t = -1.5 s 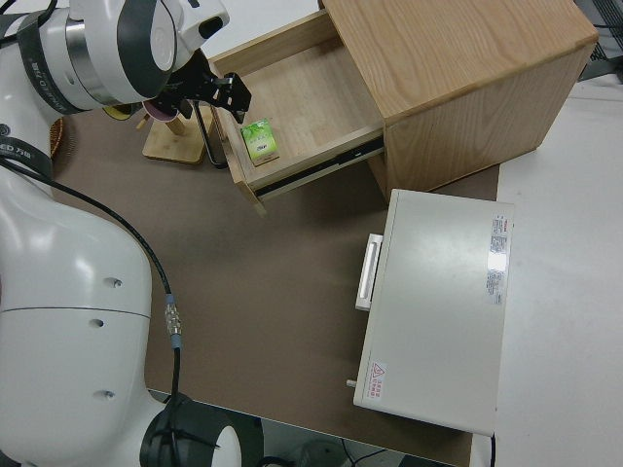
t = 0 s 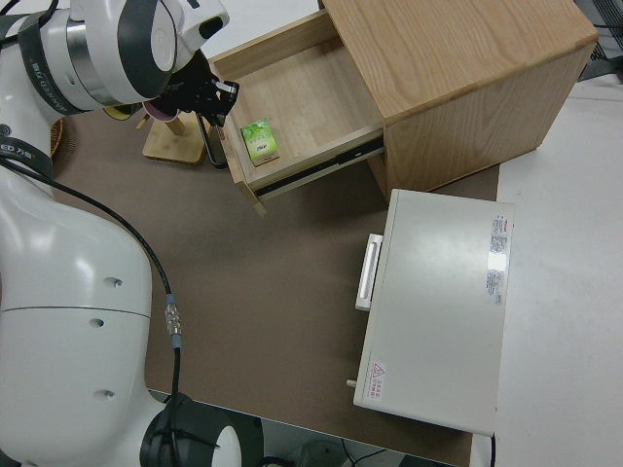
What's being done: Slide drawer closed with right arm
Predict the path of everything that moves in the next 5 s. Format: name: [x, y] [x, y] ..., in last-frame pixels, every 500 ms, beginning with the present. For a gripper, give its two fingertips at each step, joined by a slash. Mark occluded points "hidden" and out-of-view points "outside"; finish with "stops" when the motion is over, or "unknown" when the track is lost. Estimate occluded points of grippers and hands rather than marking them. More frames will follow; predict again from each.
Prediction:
wooden drawer with black handle: [288, 110] [288, 110] [288, 110] [288, 110] [288, 110] [288, 110] [291, 109] [299, 106] [306, 103] [325, 95] [356, 83]
small green box: [259, 141] [259, 141] [259, 141] [259, 141] [259, 141] [259, 141] [263, 140] [271, 136] [280, 133] [285, 131] hidden
black robot gripper: [222, 126]/[230, 101] [213, 128]/[221, 104] [189, 134]/[197, 113] [164, 149]/[169, 134] [174, 164]/[180, 153] [172, 161]/[184, 156] [177, 158]/[194, 156] [195, 155]/[211, 153] [213, 152]/[228, 150] [240, 147]/[253, 144] [276, 139]/[288, 135]

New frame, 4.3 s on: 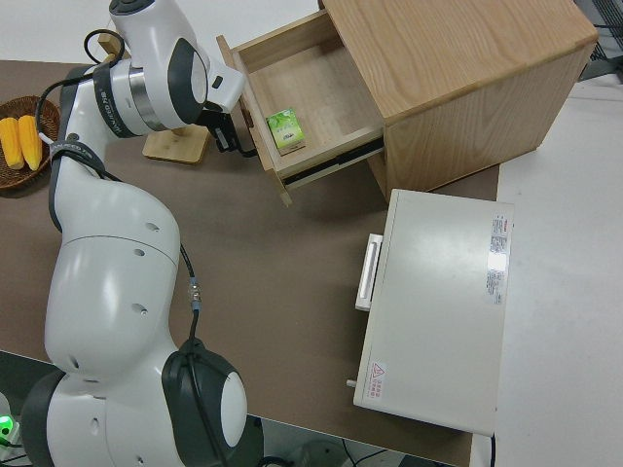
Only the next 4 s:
wooden drawer with black handle: [311, 101] [341, 89] [372, 77] [401, 65] stops
black robot gripper: [223, 151]/[237, 148] [259, 143]/[271, 139] [295, 135]/[306, 130] [327, 127]/[337, 121] [304, 124]/[315, 118] [281, 121]/[292, 114] [259, 123]/[270, 113] [239, 133]/[250, 116] [224, 140]/[235, 119]

